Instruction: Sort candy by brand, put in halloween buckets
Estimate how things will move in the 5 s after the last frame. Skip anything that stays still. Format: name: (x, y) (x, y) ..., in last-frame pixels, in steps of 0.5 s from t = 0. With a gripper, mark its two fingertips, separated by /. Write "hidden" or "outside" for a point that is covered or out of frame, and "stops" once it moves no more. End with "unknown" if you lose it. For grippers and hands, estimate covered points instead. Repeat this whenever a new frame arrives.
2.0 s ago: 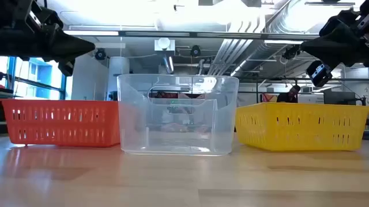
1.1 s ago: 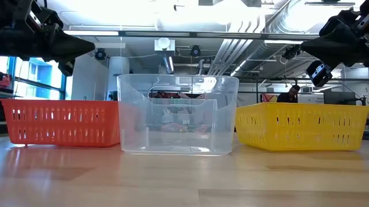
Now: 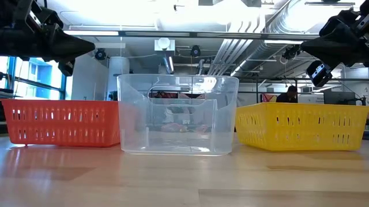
robot's left gripper: (95, 48)/(95, 48) (95, 22)/(95, 22) (116, 14)/(116, 14) (102, 93)/(109, 90) (85, 121)/(95, 120) (88, 125)/(98, 125) (91, 127)/(92, 127) (110, 77)/(110, 77) (60, 65)/(60, 65) (58, 93)/(55, 90) (145, 39)/(149, 29)

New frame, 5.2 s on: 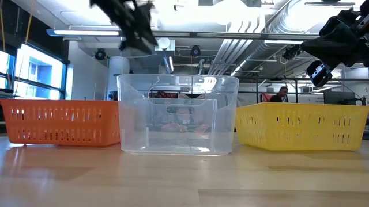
red candy packet: (172, 128) (172, 128) (172, 128) (172, 128) (167, 126) (164, 127) (164, 128) (164, 128) (160, 99) (123, 62) (56, 36)
robot's left gripper: (153, 59)/(159, 53) (164, 112)/(169, 112) (161, 126)/(166, 126) (163, 128)/(165, 128) (165, 108)/(165, 108) (163, 99)/(164, 99) (165, 121)/(168, 120) (161, 127)/(164, 127) (156, 120)/(156, 120) (148, 45)/(148, 45) (72, 47)/(72, 47)

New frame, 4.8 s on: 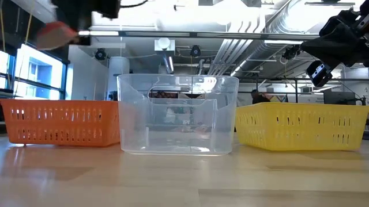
robot's left gripper: (75, 36)/(75, 36) (86, 73)/(85, 68) (126, 48)/(125, 39) (151, 42)/(153, 33) (147, 51)/(152, 44) (144, 60)/(148, 53) (141, 63)/(145, 57) (142, 62)/(145, 55) (142, 62)/(145, 55) (142, 62)/(145, 55) (143, 55)/(146, 47)
robot's right gripper: (303, 47)/(303, 47) (303, 47)/(303, 47) (303, 47)/(303, 47) (288, 42)/(288, 43) (278, 42)/(278, 42) (271, 83)/(271, 83) (290, 119)/(302, 118) (287, 130)/(303, 128) (289, 132)/(302, 129) (302, 134)/(303, 134) (292, 119)/(292, 119)

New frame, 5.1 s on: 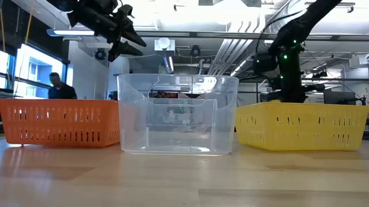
robot's left gripper: (143, 54)/(146, 46) (143, 54)/(146, 46) (143, 54)/(146, 47) (143, 54)/(146, 47) (143, 54)/(146, 47) (143, 54)/(146, 47) (143, 54)/(146, 47) (142, 56)/(146, 49) (143, 54)/(146, 47) (142, 27)/(142, 16) outside
robot's right gripper: (294, 119)/(294, 119) (305, 126)/(305, 126) (297, 130)/(297, 130) (292, 137)/(292, 137) (274, 114)/(274, 114) (284, 127)/(294, 129) (289, 138)/(300, 136) (286, 117)/(286, 117) (195, 54)/(195, 55) (120, 73)/(120, 73) (89, 90)/(97, 96)

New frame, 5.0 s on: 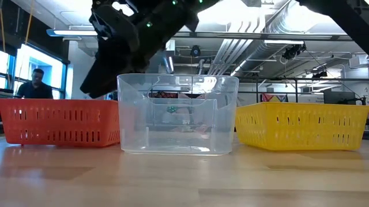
robot's left gripper: outside (127, 3)/outside (126, 5)/outside (126, 4)/outside (126, 4)/outside (126, 4)/outside (126, 5)/outside (125, 5)/outside (125, 7)/outside (128, 11)/outside (129, 12)/outside
robot's right gripper: (89, 90)/(97, 96) (186, 44)/(183, 60) outside outside outside outside outside outside outside outside outside

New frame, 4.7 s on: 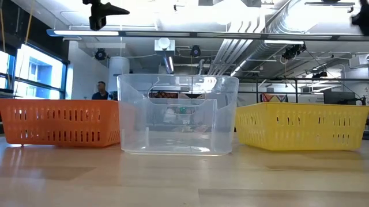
red candy packet: hidden hidden hidden hidden hidden (127, 55) (83, 81) (48, 101) stops
robot's left gripper: (129, 13)/(130, 0) (129, 12)/outside (129, 12)/outside (129, 12)/outside outside outside outside outside outside outside outside
robot's right gripper: outside outside outside outside (230, 15)/(230, 15) (98, 51)/(98, 51) (87, 61)/(97, 69) (168, 60)/(174, 66) (275, 15)/(281, 26) (314, 41)/(311, 53) (311, 29)/(311, 47)

